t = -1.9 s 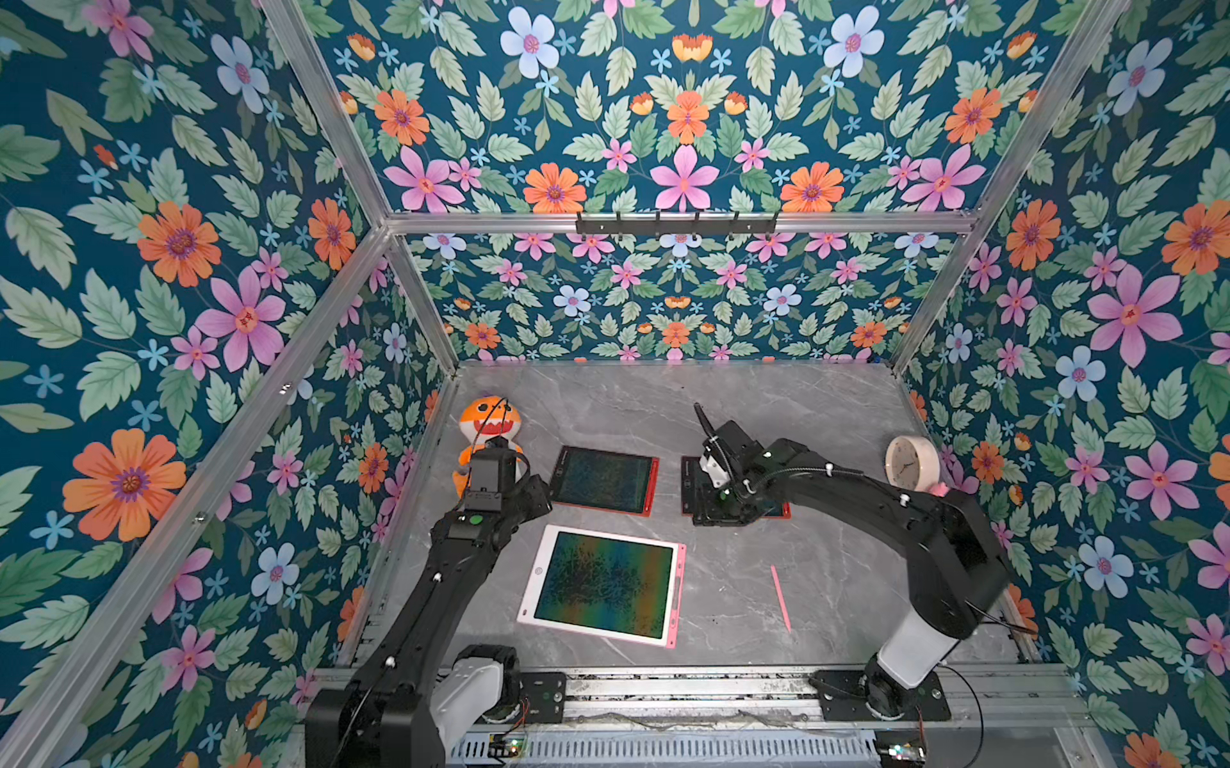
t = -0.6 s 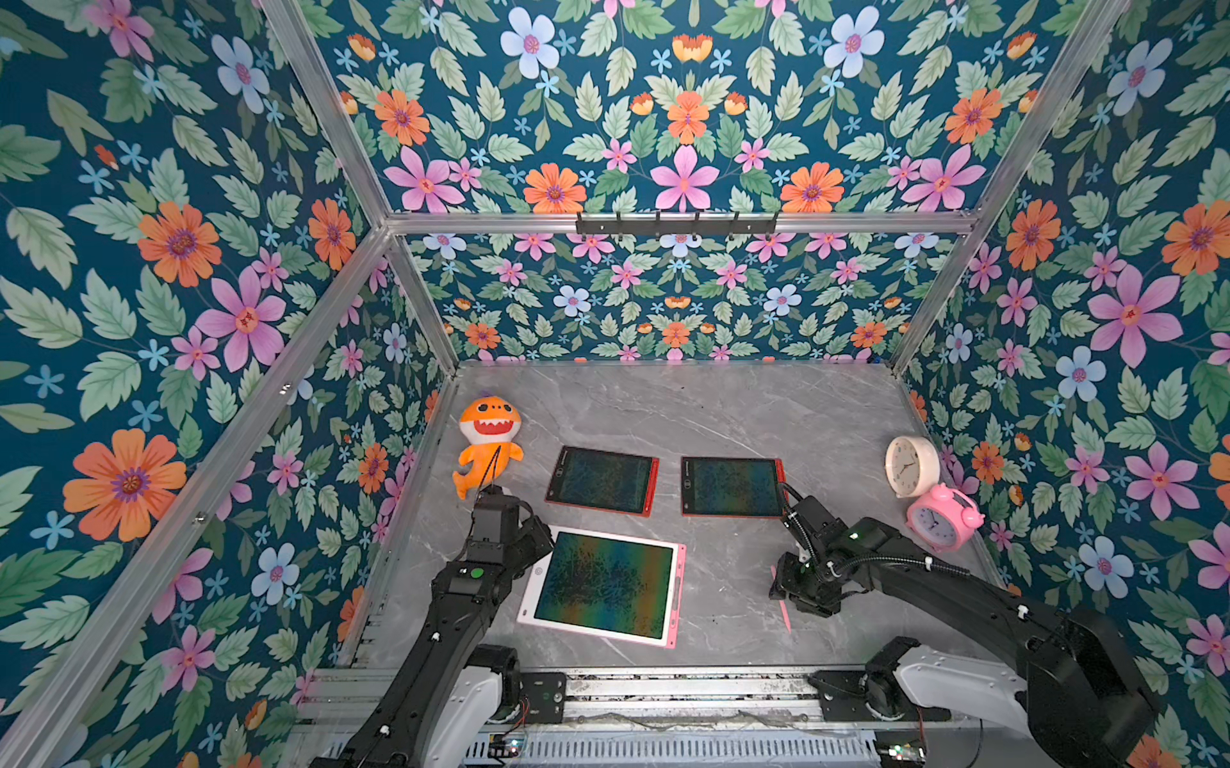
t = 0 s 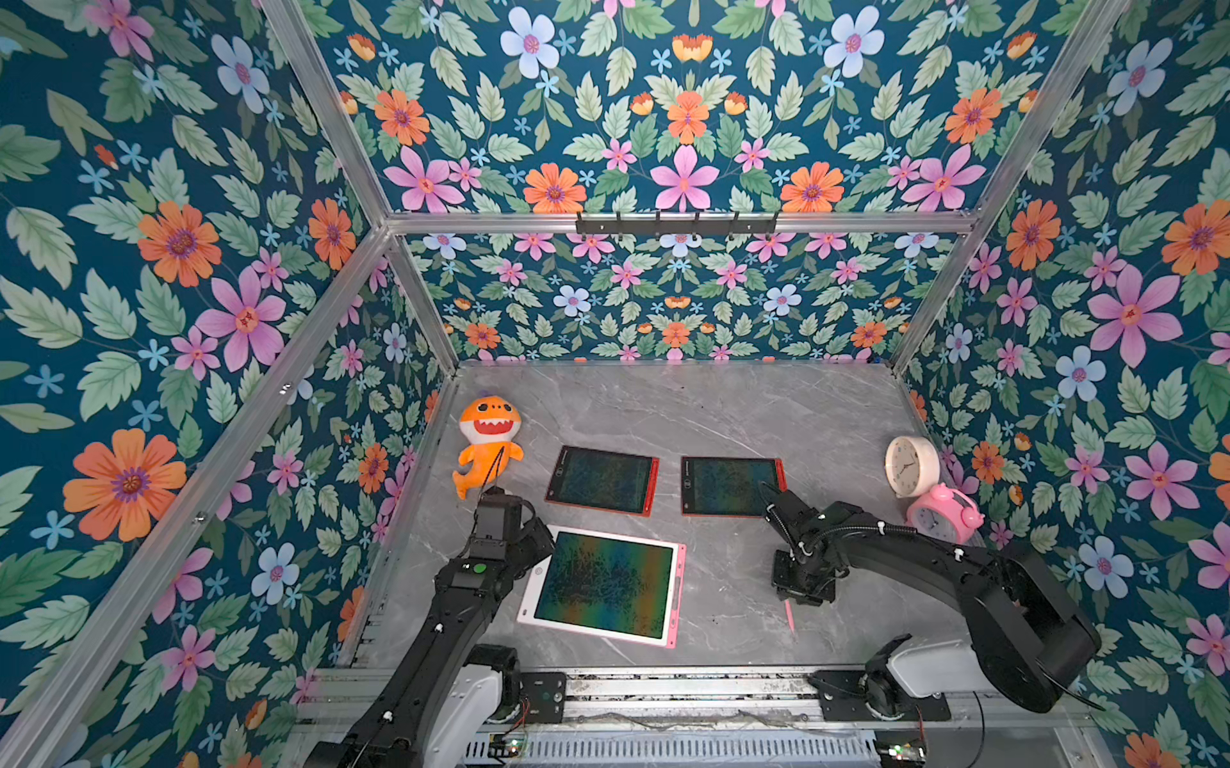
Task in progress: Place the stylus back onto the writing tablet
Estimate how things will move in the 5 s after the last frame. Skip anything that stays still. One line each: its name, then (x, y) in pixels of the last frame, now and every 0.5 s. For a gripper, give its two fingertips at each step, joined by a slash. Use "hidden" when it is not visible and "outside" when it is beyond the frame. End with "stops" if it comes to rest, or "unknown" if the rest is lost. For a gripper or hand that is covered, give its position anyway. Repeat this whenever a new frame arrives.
pink stylus: (786, 599) (790, 601) (792, 601) (773, 588) (777, 592) (779, 599) (722, 613) (665, 632) (653, 643) stops
robot's right gripper: (780, 598)/(794, 602) (788, 605)/(792, 605) (787, 601)/(790, 602) (781, 586)/(782, 586) (760, 578)/(775, 580) (774, 588)/(776, 588) (773, 579)/(775, 579) (753, 553)/(759, 555) (688, 570)/(703, 571) (654, 613)/(676, 612) (642, 643)/(666, 642)

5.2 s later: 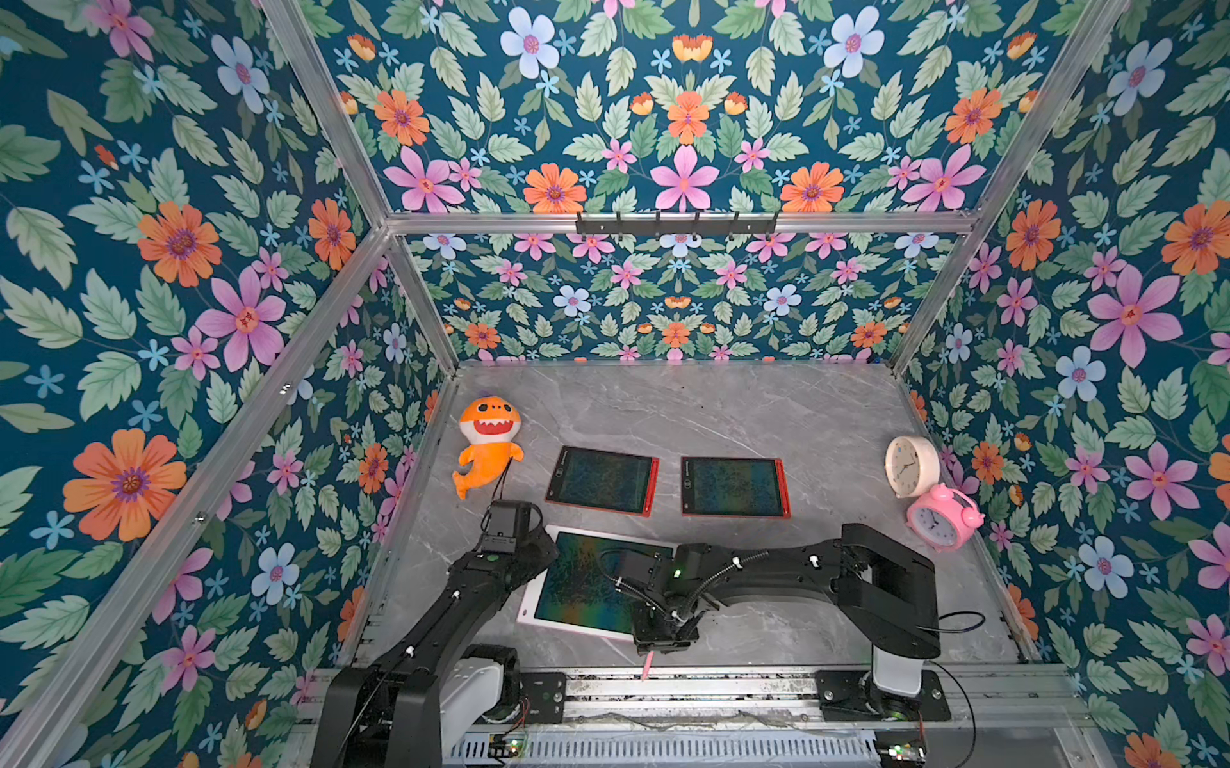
pink stylus: (653, 643) (664, 634) (674, 624) (694, 611) (690, 578) (686, 563) (687, 562) (694, 564) stops
white and pink writing tablet: (603, 586) (606, 580) (608, 574) (609, 572) (609, 572) (609, 572) (614, 572) (622, 572) stops
robot's left gripper: (541, 554)/(551, 547) (542, 555)/(552, 547) (543, 554)/(553, 547) (542, 556)/(552, 548) (532, 569)/(541, 560) (534, 572)/(534, 572) (539, 571)/(539, 571) (550, 572)/(550, 572) (559, 582)/(559, 582) stops
robot's right gripper: (640, 649)/(660, 648) (646, 652)/(659, 652) (673, 626)/(680, 626) (692, 613)/(695, 613) (698, 579)/(700, 579) (682, 565)/(684, 565) (678, 562)/(681, 562) (684, 568)/(686, 568) (693, 569)/(695, 569) stops

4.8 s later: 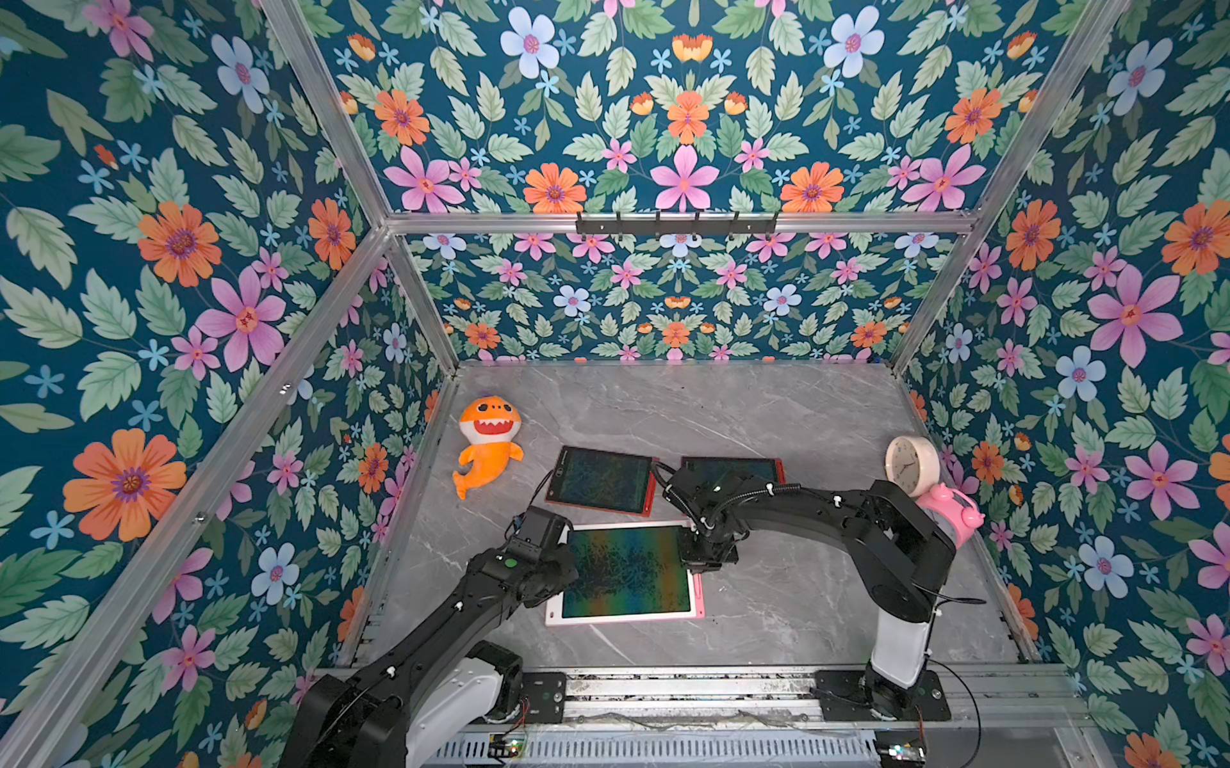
robot's right gripper: (694, 570)/(696, 570) (694, 568)/(703, 568) (696, 562)/(705, 562) (703, 562)/(712, 563) (709, 565)/(712, 565) (710, 564)/(712, 564) (714, 557)/(714, 557) (711, 565)/(722, 566) (722, 572)/(723, 572) (719, 564)/(719, 564) (692, 557)/(693, 557)

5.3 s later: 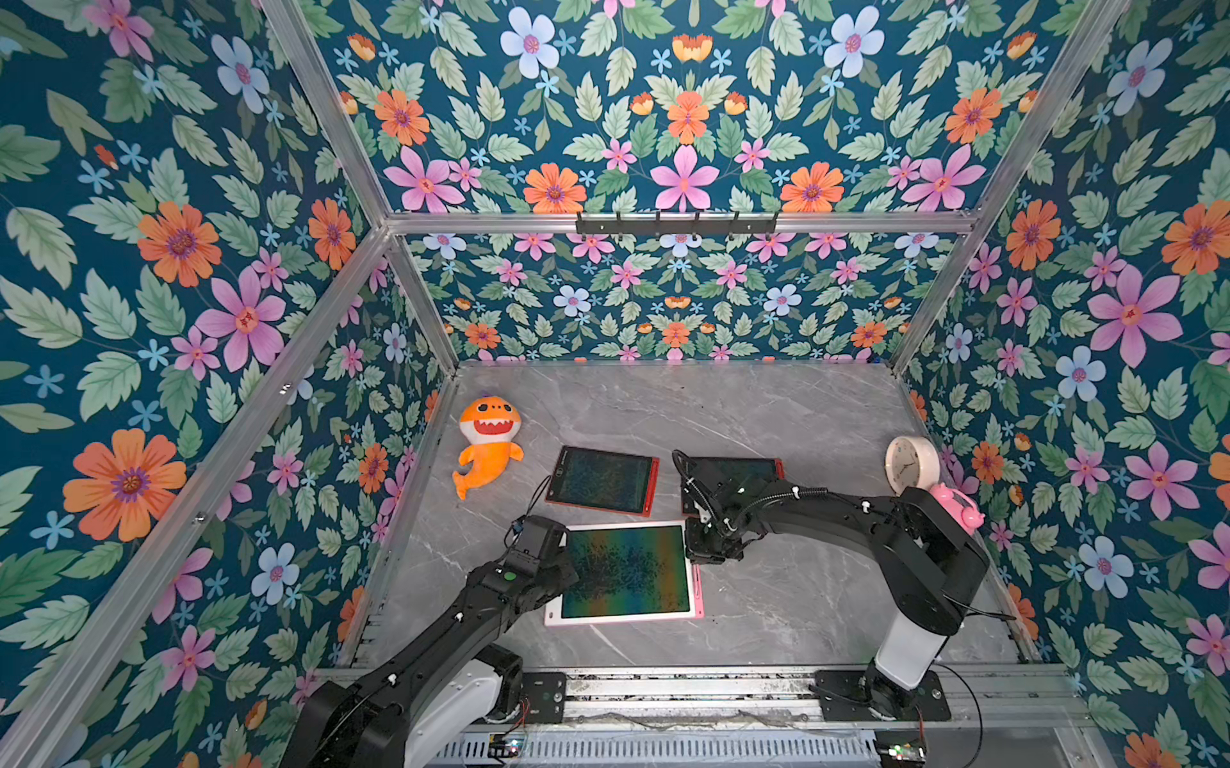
robot's left gripper: (566, 575)/(566, 575) (567, 574)/(567, 574) (567, 574)/(567, 574) (568, 574)/(568, 574) (568, 573)/(568, 573) (568, 572)/(568, 572) (569, 571)/(569, 571) (569, 573)/(569, 573) (611, 544)/(611, 544) (676, 587)/(676, 587) (606, 550)/(606, 550)

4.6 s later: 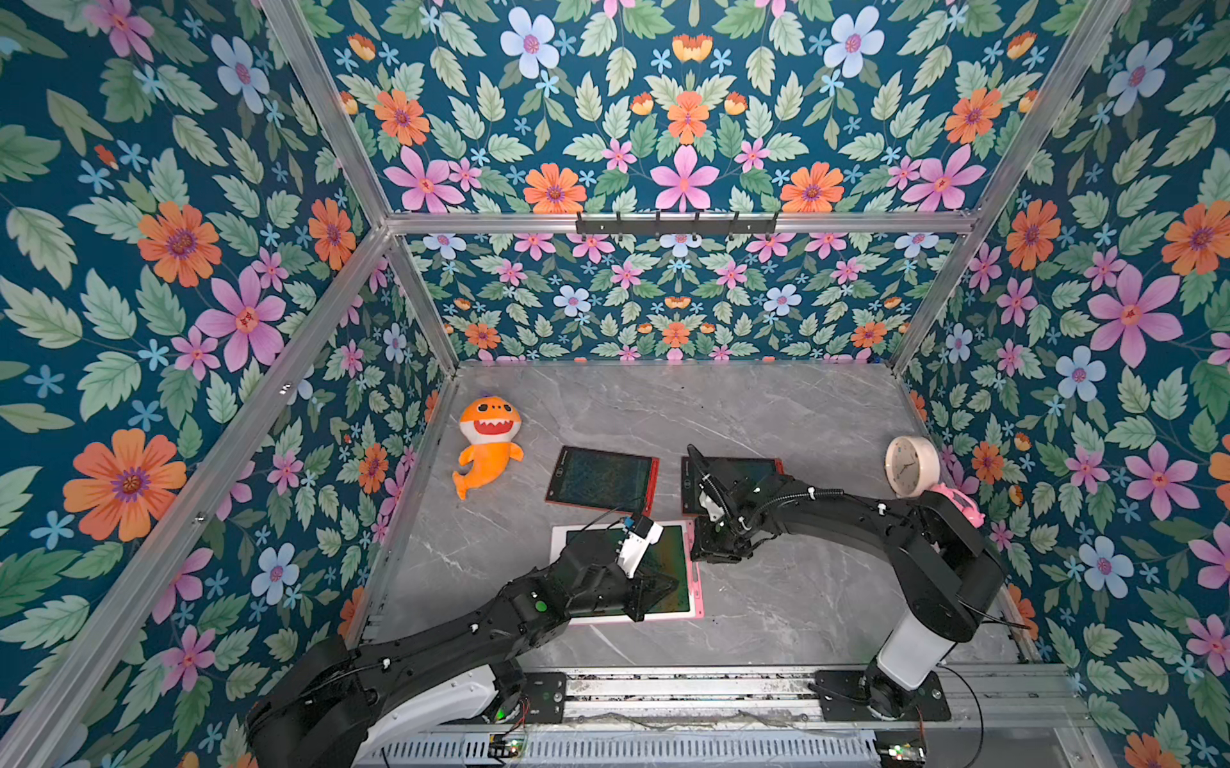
robot's left gripper: (678, 583)/(678, 583) (586, 557)/(586, 557) (568, 573)/(568, 573) (563, 582)/(563, 582) (564, 592)/(564, 592) (563, 598)/(563, 598) (564, 598)/(564, 598) (572, 595)/(572, 595) stops

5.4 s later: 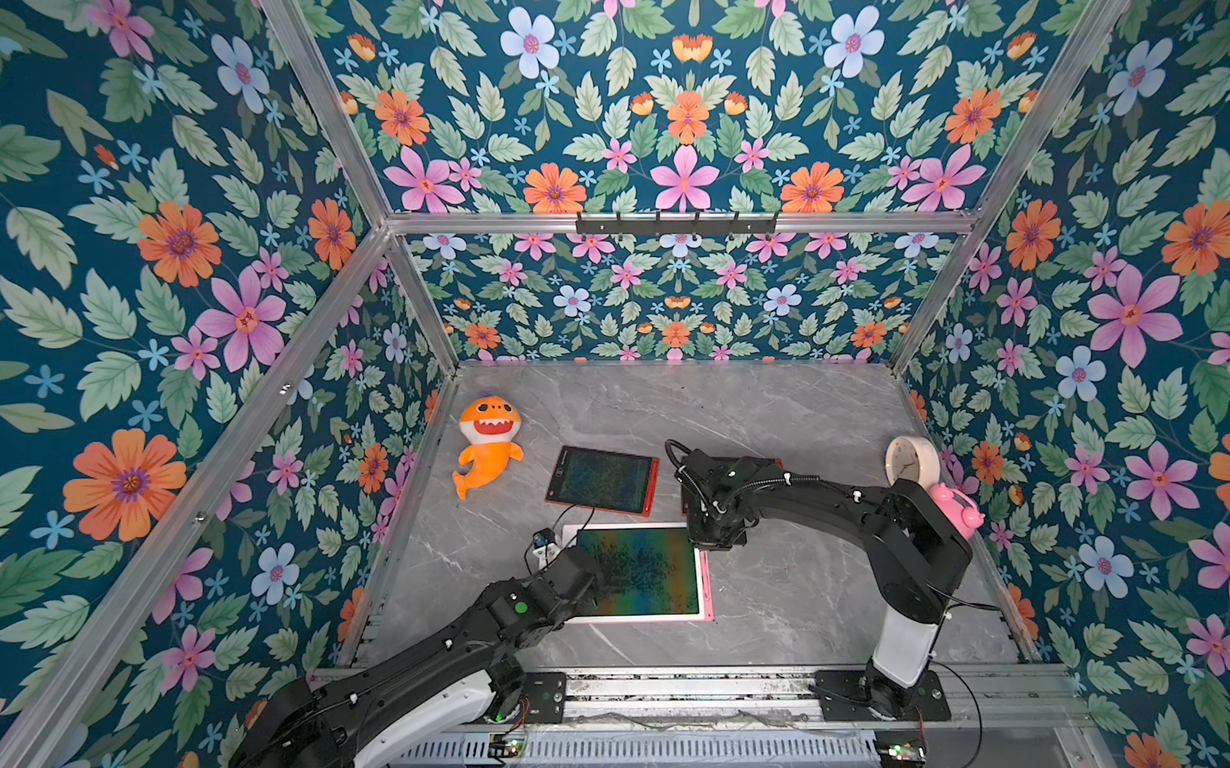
robot's right gripper: (700, 545)/(707, 546) (700, 539)/(704, 539) (695, 530)/(699, 530) (693, 522)/(697, 522) (695, 525)/(698, 525) (697, 530)/(699, 530) (698, 532)/(700, 531) (703, 537)/(707, 537) (698, 552)/(701, 552) (699, 558)/(702, 558) (697, 548)/(700, 548)

